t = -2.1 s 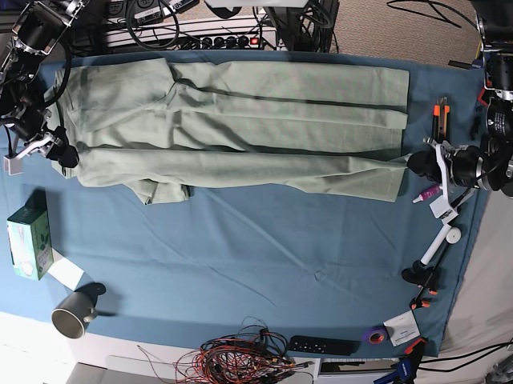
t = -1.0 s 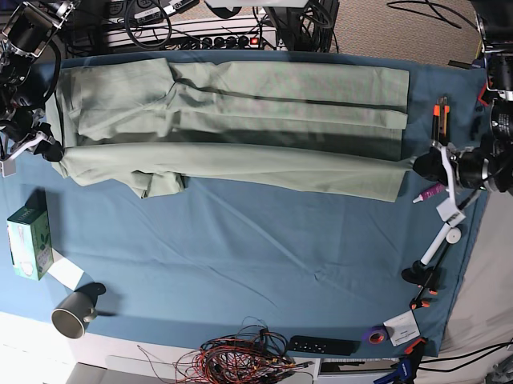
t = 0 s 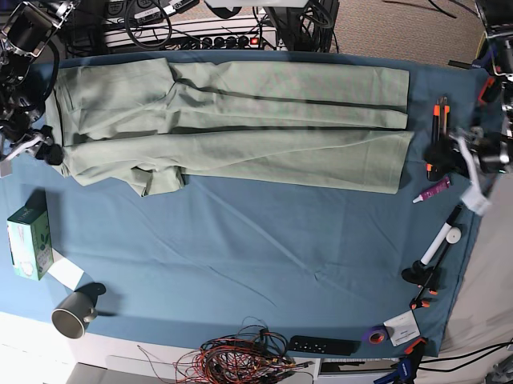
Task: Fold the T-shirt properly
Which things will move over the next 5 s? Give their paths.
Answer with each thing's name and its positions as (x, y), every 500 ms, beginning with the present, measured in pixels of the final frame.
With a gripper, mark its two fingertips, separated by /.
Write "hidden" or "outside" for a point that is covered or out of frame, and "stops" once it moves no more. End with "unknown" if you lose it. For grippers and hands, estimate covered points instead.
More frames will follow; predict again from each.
robot's left gripper: (431, 167)/(420, 159) (477, 196)/(466, 192) (476, 188)/(465, 184) (475, 186)/(464, 182) (475, 186)/(464, 182) (475, 186)/(464, 182) (475, 186)/(464, 182) (475, 186)/(464, 182) (475, 186)/(464, 182) (475, 186)/(464, 182) (473, 165)/(455, 160)
robot's right gripper: (66, 154)/(55, 151) (70, 187)/(56, 187) (133, 182)/(115, 190) (124, 179)/(119, 181) (137, 179)/(118, 188) (134, 181)/(133, 181) (134, 199)/(134, 199) (146, 141)/(146, 141) (153, 95)/(153, 96) (158, 81)/(150, 88) (154, 140)/(136, 147)

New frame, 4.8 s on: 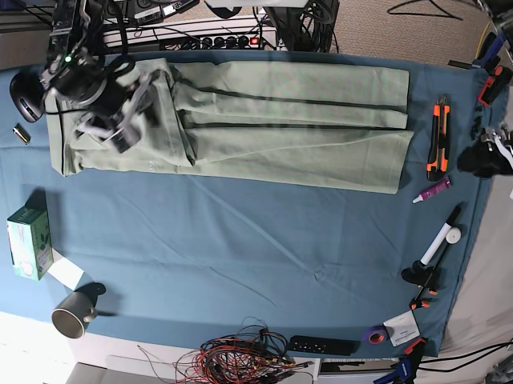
light green T-shirt: (230, 121) (230, 121) (230, 121) (230, 121) (230, 121) (228, 120) (205, 119) (182, 119) (173, 117) (169, 117) (165, 117)
orange and black utility knife: (438, 139) (438, 139) (438, 140) (438, 141) (437, 142) (432, 143) (422, 144) stops
robot's left gripper: (475, 179)/(462, 173) (447, 142)/(431, 138) (423, 126)/(409, 123) (406, 132)/(391, 128) (396, 139)/(380, 134) (386, 133)/(384, 132) (333, 134)/(332, 133) (238, 128)/(237, 125) (209, 123)/(207, 121) (193, 119)/(192, 116) (179, 124)/(178, 121)
robot's right gripper: (157, 112)/(142, 123) (156, 142)/(138, 149) (156, 142)/(138, 149) (153, 143)/(135, 150) (153, 143)/(135, 150) (150, 142)/(132, 149) (87, 140)/(69, 141) (76, 132)/(58, 132) stops

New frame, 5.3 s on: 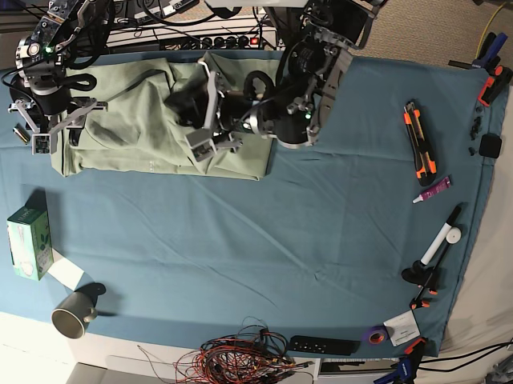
robot's left gripper: (171, 114)/(167, 105) (168, 117)/(164, 108) (228, 131)/(228, 130) (234, 127)/(233, 126) (197, 126)/(197, 125) (178, 152)/(177, 151) (233, 133)/(233, 132) (214, 112)/(214, 111) (241, 167)/(241, 167) (248, 151)/(248, 151) (227, 107)/(227, 107)

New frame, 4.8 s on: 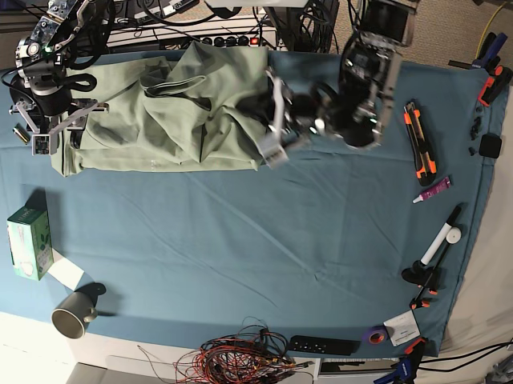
robot's left gripper: (238, 112)/(237, 111) (212, 97)/(212, 96) (192, 126)/(192, 126) (164, 132)/(164, 131) (156, 156)/(156, 155) (196, 124)/(196, 123) (175, 110)/(175, 109) (131, 145)/(130, 144) (207, 175)/(207, 175) (206, 134)/(205, 133) (182, 119)/(181, 119)

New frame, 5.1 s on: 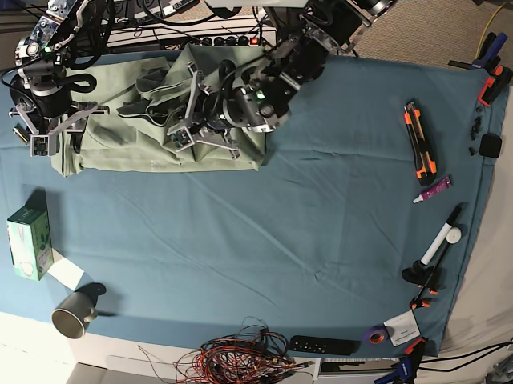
robot's left gripper: (179, 122)/(179, 122) (168, 144)/(168, 143) (139, 151)/(139, 150) (193, 199)/(192, 199) (228, 130)/(227, 129) (227, 76)/(226, 76) (206, 91)/(206, 91) (186, 90)/(185, 89) (147, 58)/(147, 58) (168, 98)/(168, 97) (181, 101)/(181, 100)
robot's right gripper: (81, 142)/(62, 141) (81, 142)/(62, 142) (80, 143)/(62, 143) (80, 143)/(62, 143) (126, 140)/(108, 145) (148, 137)/(132, 144) (87, 165)/(68, 164) (40, 154)/(23, 151) (53, 134)/(38, 130) (82, 140)/(67, 140) (133, 142)/(118, 149)

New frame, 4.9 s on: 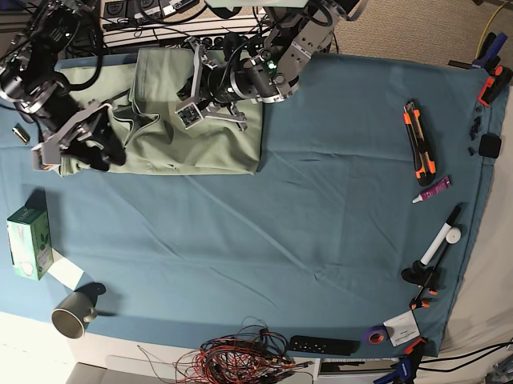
robot's left gripper: (179, 98)/(179, 98) (182, 101)/(181, 101) (181, 101)/(181, 101) (186, 99)/(186, 99) (193, 97)/(193, 97) stops
robot's right gripper: (124, 153)/(109, 160) (176, 109)/(176, 109) (171, 116)/(171, 116) (131, 153)/(130, 153) (61, 165)/(53, 164) (50, 137)/(40, 134) (40, 149)/(34, 143) (54, 143)/(46, 138) (76, 144)/(68, 140) (54, 155)/(48, 151) (65, 143)/(57, 140)

